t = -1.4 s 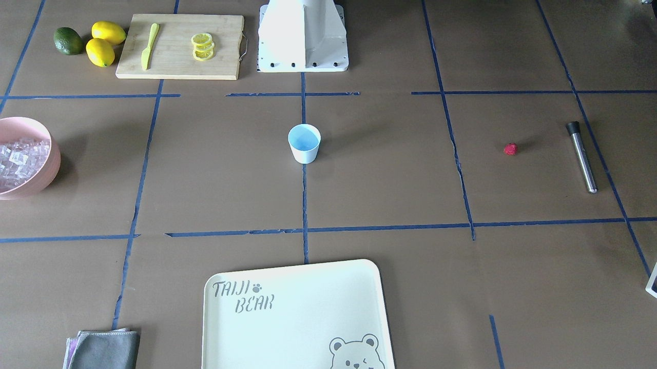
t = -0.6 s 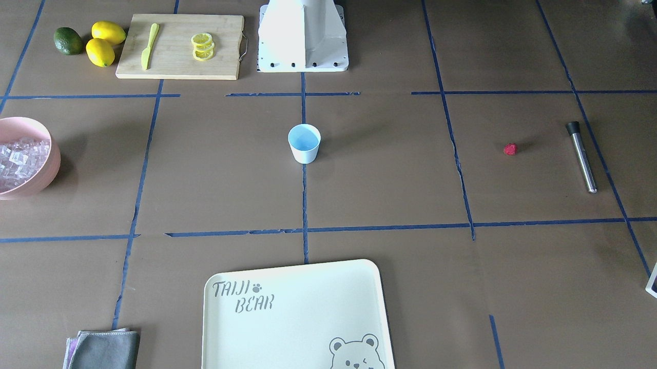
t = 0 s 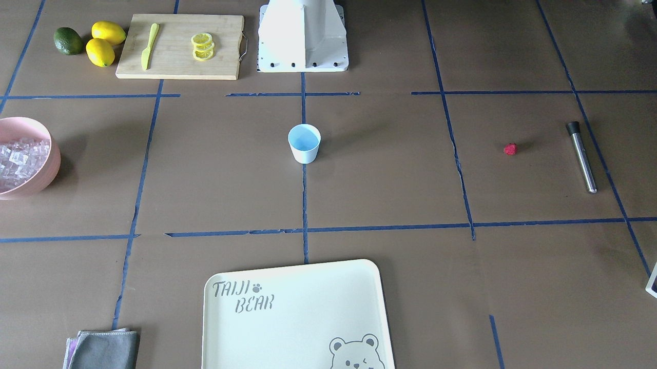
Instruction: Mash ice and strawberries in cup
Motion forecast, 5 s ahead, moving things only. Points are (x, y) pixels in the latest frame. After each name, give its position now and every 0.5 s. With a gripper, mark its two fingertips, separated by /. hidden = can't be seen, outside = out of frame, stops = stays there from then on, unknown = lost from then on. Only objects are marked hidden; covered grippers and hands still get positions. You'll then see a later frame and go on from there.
clear ice cube: (18, 158) (18, 158) (18, 158) (18, 158) (18, 158) (18, 158) (18, 158) (18, 158) (21, 151) (23, 142) (105, 141)
robot's right gripper: outside (4, 158)/outside (27, 157)/outside (34, 152)/(3, 159) (33, 155)/(7, 160) (31, 156)/(7, 161) (32, 157)/(9, 161) (32, 158)/(13, 162) (29, 158)/(19, 161) (31, 149)/(19, 151) (97, 148)/(85, 151)

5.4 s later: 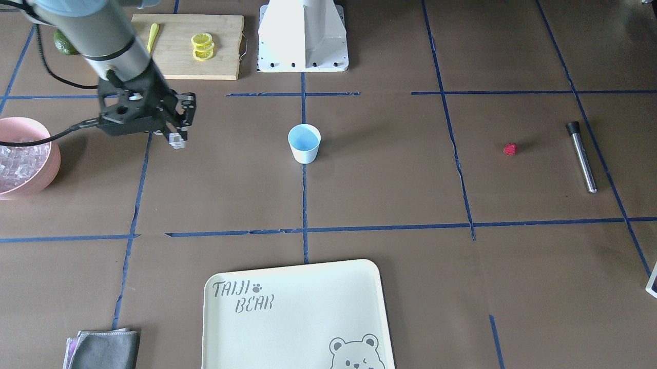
clear ice cube: (177, 140) (219, 140) (261, 139) (303, 138) hidden hidden hidden hidden hidden hidden hidden
robot's right gripper: (189, 142)/(177, 144) (283, 137)/(273, 138) (312, 137)/(303, 137) (312, 136)/(303, 136) (322, 135)/(294, 135) (295, 144)/(255, 146) (177, 149)/(131, 158) (81, 139)/(34, 151) (35, 140)/outside (18, 150)/outside (13, 153)/outside

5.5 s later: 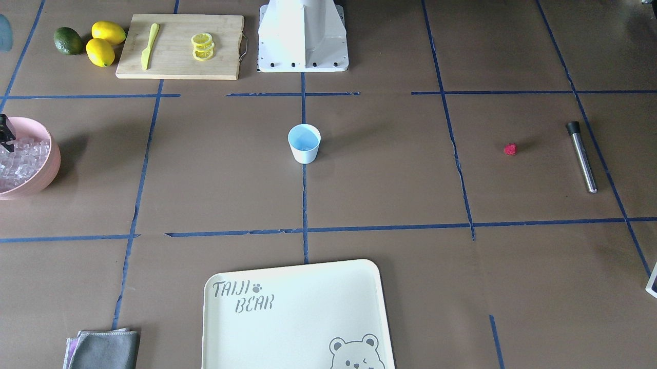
clear ice cube: (5, 151) (5, 151) (5, 151) (5, 151) (63, 149) (123, 148) (199, 143) (286, 135) (301, 131) (303, 137) (305, 143)
robot's right gripper: (14, 153)/outside (14, 153)/outside (14, 152)/(2, 154) (13, 150)/(1, 152) (26, 145)/(13, 148) (102, 152)/(89, 155) (222, 145)/(210, 147) (296, 139)/(286, 140) (310, 136)/(301, 136) (314, 135)/(296, 135) (320, 136)/(283, 138)

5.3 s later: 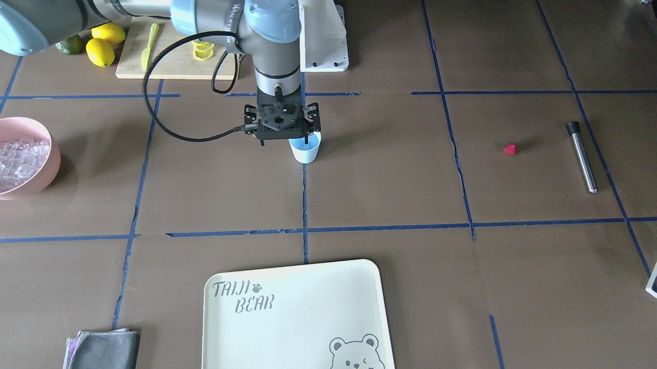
clear ice cube: (2, 162) hidden hidden (2, 162) (2, 162) (2, 162) (2, 162) (33, 161) (81, 160) (134, 157) (220, 142)
robot's right gripper: (304, 146)/(264, 148) (201, 166)/(156, 175) (79, 161)/(29, 174) (33, 156)/outside (17, 160)/outside (15, 164)/outside (9, 166)/outside (6, 167)/outside (35, 162)/(23, 164) (152, 159)/(142, 160) (253, 142)/(243, 142)

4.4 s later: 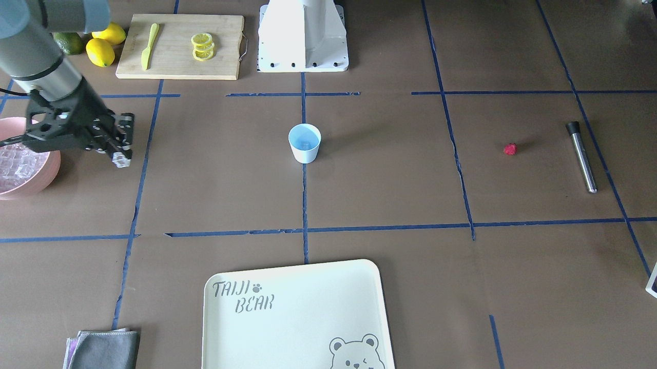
clear ice cube: (121, 159) (207, 145) (288, 131) (299, 127) (301, 136) (303, 145) stops
robot's left gripper: outside outside outside outside outside outside outside outside outside outside/(648, 129) (611, 135)/(575, 132)
robot's right gripper: (131, 161)/(121, 162) (242, 145)/(232, 146) (296, 134)/(287, 134) (307, 130)/(298, 130) (315, 131)/(292, 131) (315, 135)/(277, 137) (223, 173)/(178, 179) (56, 184)/(3, 201) outside outside outside

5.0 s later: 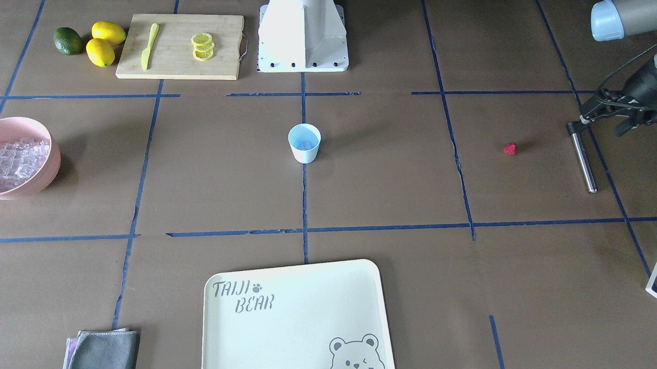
red strawberry: (510, 150) (510, 150) (510, 150) (510, 150) (510, 150) (513, 150) (494, 154) (468, 159) (443, 164) (397, 159) (351, 153)
robot's left gripper: (614, 135)/(578, 131) (569, 143)/(534, 141) (541, 149)/(509, 147) (530, 149)/(500, 148) (524, 154)/(498, 153) (517, 157)/(502, 156) (513, 155)/(502, 155) (494, 159)/(483, 158) (443, 170)/(431, 170) (360, 151)/(347, 153) (312, 142)/(299, 145)

